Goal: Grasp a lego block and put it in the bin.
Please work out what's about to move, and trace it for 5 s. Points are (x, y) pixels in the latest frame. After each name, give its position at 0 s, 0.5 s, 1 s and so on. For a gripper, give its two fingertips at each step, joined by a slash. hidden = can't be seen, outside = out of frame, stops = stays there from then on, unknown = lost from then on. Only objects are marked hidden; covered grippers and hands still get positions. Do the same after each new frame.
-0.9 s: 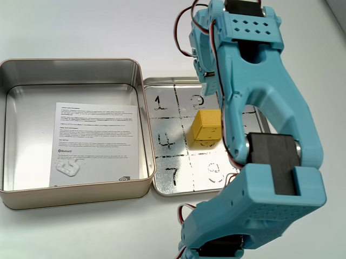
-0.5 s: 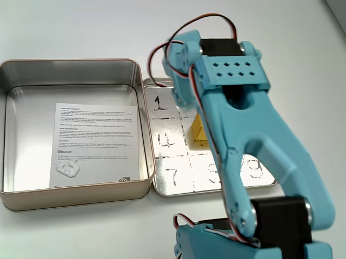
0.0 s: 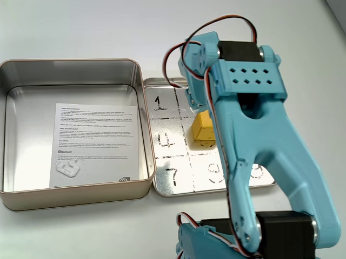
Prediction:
blue robot gripper: (200, 112)/(200, 98) (204, 110)/(205, 92) (216, 122)/(218, 91) (227, 133)/(229, 99) (229, 137)/(232, 102) (227, 137)/(229, 101) (225, 138)/(226, 102) (220, 138)/(221, 104) (215, 137)/(216, 105) (213, 146)/(215, 112) (214, 155)/(215, 123)

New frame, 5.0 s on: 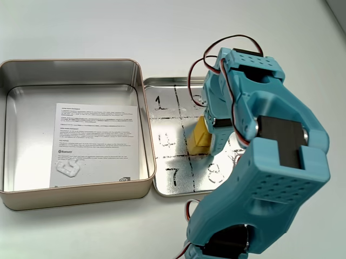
yellow block: (210, 131) (211, 117) (212, 103) (214, 74) (156, 56) (90, 87) (97, 119) (99, 133) stops
blue robot gripper: (214, 155)/(215, 123) (217, 139)/(217, 110) (220, 124)/(220, 97) (224, 95)/(223, 70) (175, 77)/(167, 52) (111, 103)/(99, 81) (114, 134)/(101, 112) (123, 144)/(101, 117) (143, 121)/(114, 86) (221, 59)/(216, 26) (212, 65)/(211, 54)

